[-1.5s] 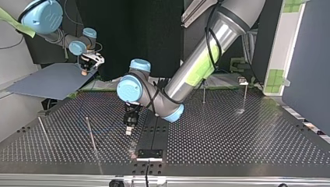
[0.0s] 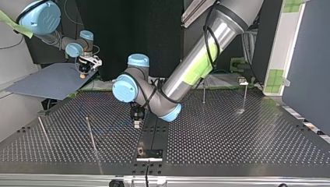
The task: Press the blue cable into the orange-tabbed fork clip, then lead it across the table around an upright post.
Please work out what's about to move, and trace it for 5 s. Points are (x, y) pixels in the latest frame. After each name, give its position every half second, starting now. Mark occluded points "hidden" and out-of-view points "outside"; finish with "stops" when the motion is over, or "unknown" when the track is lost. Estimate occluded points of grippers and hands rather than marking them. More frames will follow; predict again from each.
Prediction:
robot's left gripper: (138, 123) (135, 123) (135, 123) (135, 120) (128, 117) (113, 124) (104, 119) (102, 113) (109, 115) (117, 118) (117, 118)

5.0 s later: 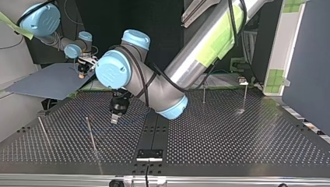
robot's left gripper: (117, 118) (117, 114) (117, 117) (118, 118) (122, 115) (131, 110) (135, 101) (147, 87) (159, 75) (170, 66) (178, 56)

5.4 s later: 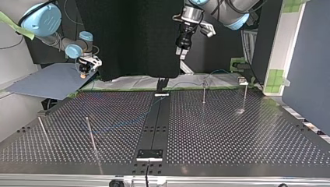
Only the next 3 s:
robot's left gripper: (181, 56) (183, 61) (188, 62) (192, 62) stops

